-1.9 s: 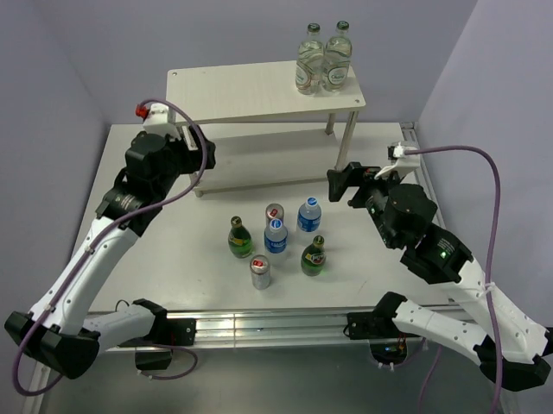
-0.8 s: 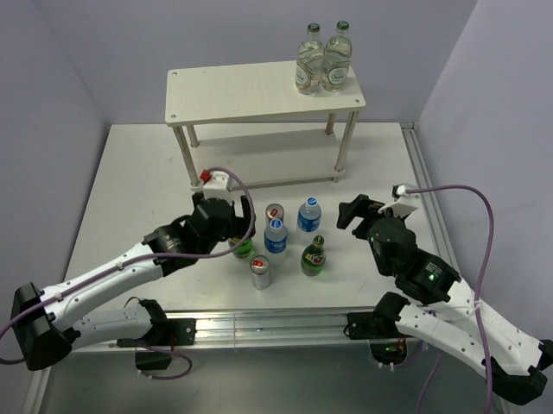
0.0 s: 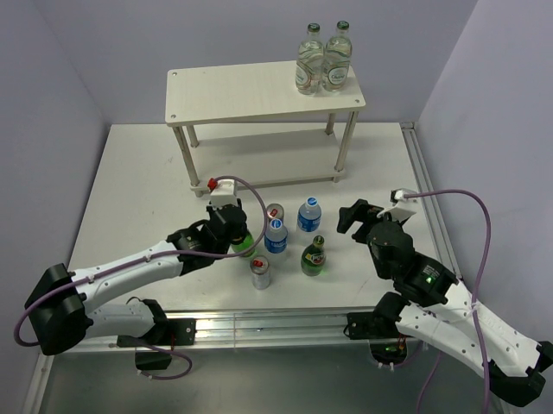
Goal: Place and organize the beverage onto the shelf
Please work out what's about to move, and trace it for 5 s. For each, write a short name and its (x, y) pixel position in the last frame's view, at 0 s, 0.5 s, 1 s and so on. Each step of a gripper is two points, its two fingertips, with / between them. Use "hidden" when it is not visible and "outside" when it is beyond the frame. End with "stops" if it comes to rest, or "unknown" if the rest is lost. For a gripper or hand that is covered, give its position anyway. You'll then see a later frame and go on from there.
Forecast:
green glass bottle: (241, 235) (231, 220) (213, 126) (190, 97) (190, 81) (193, 73) stops
green glass bottle: (314, 257) (314, 257) (314, 257) (314, 257) (314, 257) (314, 257) (314, 257) (314, 257) (314, 257) (309, 257) (303, 224)
robot's left gripper: (233, 216)/(242, 215) (224, 196)/(234, 196) (199, 97)/(212, 96) (169, 48)/(181, 47) (175, 34)/(186, 32) (168, 33)/(204, 30) (156, 42)/(199, 37) (143, 94)/(186, 87) (149, 129)/(189, 124) (149, 132)/(189, 128) (149, 138)/(188, 133)
robot's right gripper: (342, 208)/(371, 216) (342, 208)/(371, 216) (344, 208)/(372, 215) (347, 207)/(375, 215) (345, 207)/(373, 215) (344, 208)/(371, 216) (337, 212)/(366, 218) (315, 229)/(343, 230) (300, 239)/(328, 238) (312, 232)/(321, 233) (308, 196)/(319, 195)

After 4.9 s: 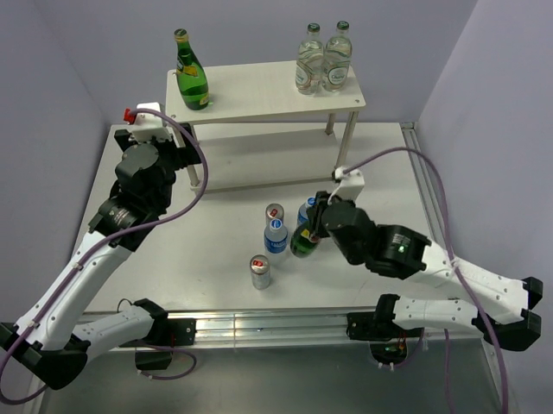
green glass bottle: (191, 72) (191, 72) (191, 72) (191, 72) (191, 72) (191, 72) (191, 72) (191, 72) (176, 68) (167, 65) (165, 64)
green glass bottle: (308, 235) (266, 146) (257, 108) (247, 85) (245, 80) (240, 78) (235, 76) (228, 74) (220, 63) (217, 58) (218, 58)
robot's left gripper: (150, 137)/(190, 133) (137, 142)/(175, 133) stops
robot's right gripper: (310, 209)/(320, 208) (259, 98)/(273, 96) (249, 59)/(261, 57) (239, 36)/(251, 35) (234, 30)/(246, 29) (229, 25)/(241, 24) (223, 23)/(235, 21) (212, 25)/(224, 22) (196, 53)/(228, 45) (195, 72)/(228, 63) (204, 76)/(238, 69)

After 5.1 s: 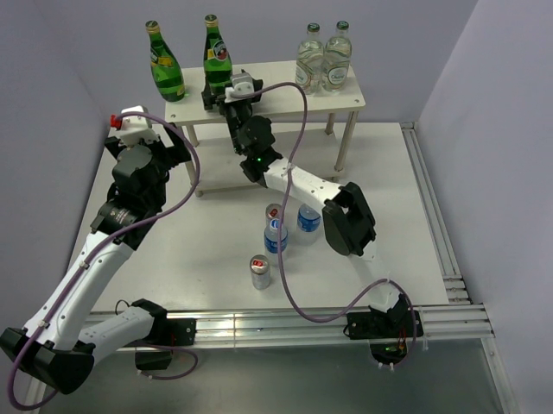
green glass bottle: (165, 64) (165, 64) (165, 64) (165, 64) (165, 64) (166, 64) (170, 66) (176, 68) (186, 71) stops
robot's left gripper: (140, 142)/(177, 133) (127, 141)/(164, 131) (107, 129)/(142, 113) (103, 92)/(137, 78) (80, 81)/(113, 65) (100, 79)/(131, 66) (130, 76)/(160, 66) (141, 78)/(171, 68) (152, 78)/(183, 69) (121, 80)/(151, 68) (92, 124)/(124, 105)
robot's right gripper: (206, 77)/(240, 70) (212, 94)/(246, 86) (240, 119)/(276, 113) (293, 155)/(328, 152) (301, 172)/(334, 168) (300, 178)/(332, 174) (300, 181)/(332, 177) (301, 183)/(333, 180) (304, 184)/(335, 181) (304, 186)/(335, 182) (303, 192)/(334, 189)

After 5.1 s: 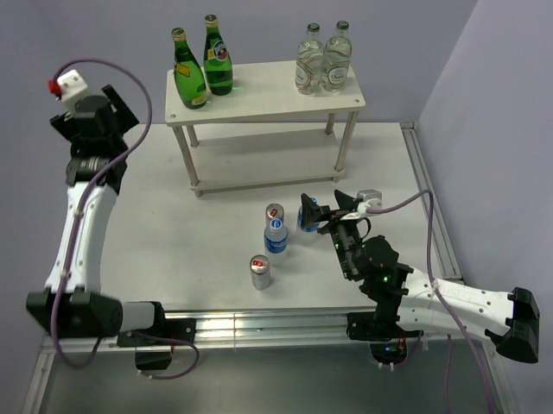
plastic bottle with blue label: (308, 221) (308, 221) (308, 221) hidden hidden (315, 179) hidden hidden hidden (313, 139) (311, 140)
robot's left gripper: (86, 130)/(118, 110) (118, 170)/(152, 153) (139, 189)/(172, 178) (149, 197)/(181, 188) (150, 196)/(182, 187) (150, 196)/(182, 188) (152, 196)/(183, 188) stops
robot's right gripper: (304, 193)/(335, 190) (293, 204)/(325, 204) (297, 203)/(327, 207) (303, 194)/(321, 198) (306, 196)/(325, 198) (314, 146)/(334, 152) (316, 125)/(333, 131) (317, 119)/(333, 126) (319, 117)/(335, 125) (315, 113)/(341, 127) (313, 122)/(340, 135)

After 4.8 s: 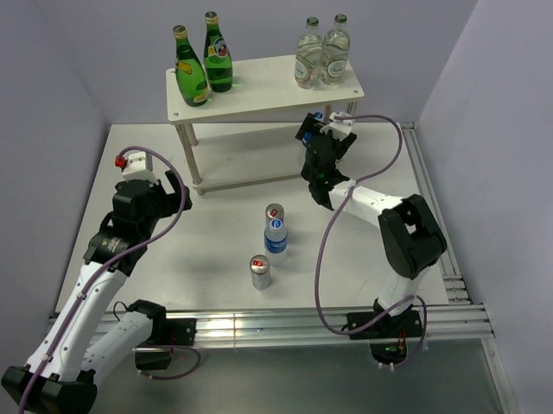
plastic bottle with blue label: (276, 241) (276, 241) (276, 241) (276, 241) (276, 241) (277, 240) (286, 233) (299, 204) (293, 156) (291, 146) (289, 144)
robot's right gripper: (312, 120)/(339, 132) (318, 121)/(346, 134) (304, 169)/(335, 175) (276, 234)/(305, 228) (267, 243)/(297, 237) (262, 238)/(290, 232) (279, 235)/(294, 232) (301, 195)/(317, 194) (284, 136)/(300, 138) stops

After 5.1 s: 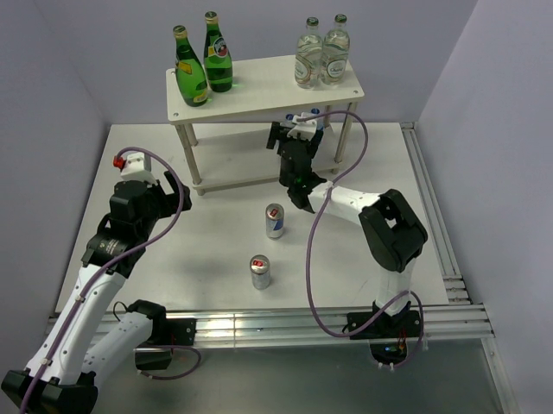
silver and blue can: (275, 221) (275, 221) (275, 221) (275, 221) hidden hidden (251, 159) hidden hidden (256, 150) (256, 150)
robot's left gripper: (156, 195)/(187, 188) (156, 195)/(187, 188) (154, 195)/(185, 188) (152, 195)/(184, 187) (152, 195)/(184, 187) (152, 195)/(184, 187) (152, 195)/(183, 187) (153, 195)/(185, 188) (153, 195)/(185, 188) (152, 194)/(183, 187) (188, 200)/(219, 199)
robot's right gripper: (280, 127)/(307, 132) (287, 126)/(316, 134) (279, 177)/(309, 180) (262, 216)/(291, 215) (266, 214)/(285, 214) (263, 207)/(281, 206) (241, 151)/(260, 152) (252, 146)/(270, 147) (242, 144)/(269, 145) (244, 149)/(274, 150) (305, 179)/(335, 185)

